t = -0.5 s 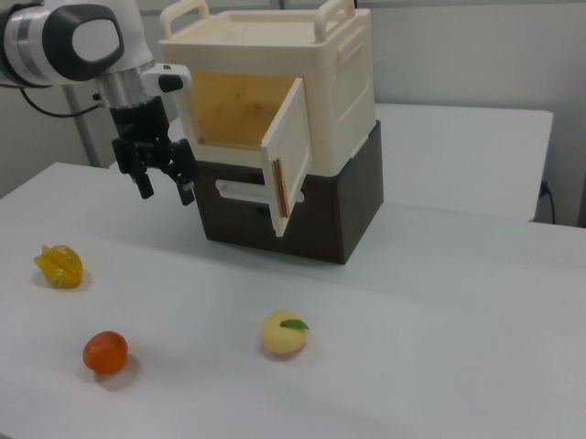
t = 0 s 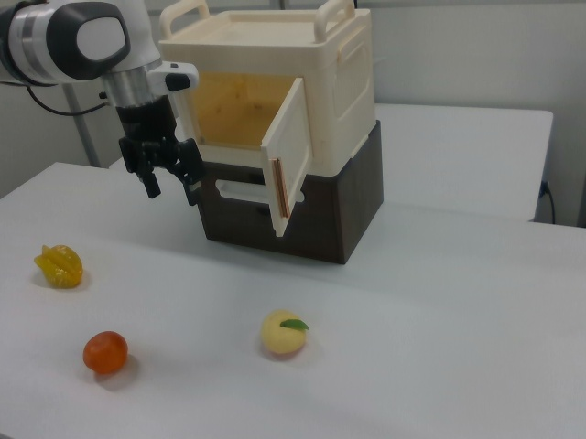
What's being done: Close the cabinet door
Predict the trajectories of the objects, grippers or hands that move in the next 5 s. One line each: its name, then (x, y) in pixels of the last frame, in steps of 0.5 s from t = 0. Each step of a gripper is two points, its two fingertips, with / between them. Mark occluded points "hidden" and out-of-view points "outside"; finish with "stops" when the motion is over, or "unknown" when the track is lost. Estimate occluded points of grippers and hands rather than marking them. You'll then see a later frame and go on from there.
cream cabinet door with orange handle: (287, 154) (287, 154) (287, 154) (287, 154) (287, 154) (287, 154) (283, 152) (257, 144) (237, 136) (241, 126) (245, 117)
black robot gripper: (155, 196)/(192, 203) (163, 194)/(190, 199) (172, 192)/(187, 194) (187, 180)/(192, 179) (230, 114)/(235, 112) (272, 97)/(277, 94) (302, 112)/(307, 108) (267, 110)/(271, 106) (240, 107)/(244, 103) (243, 103)/(247, 99) (247, 98)/(250, 94)

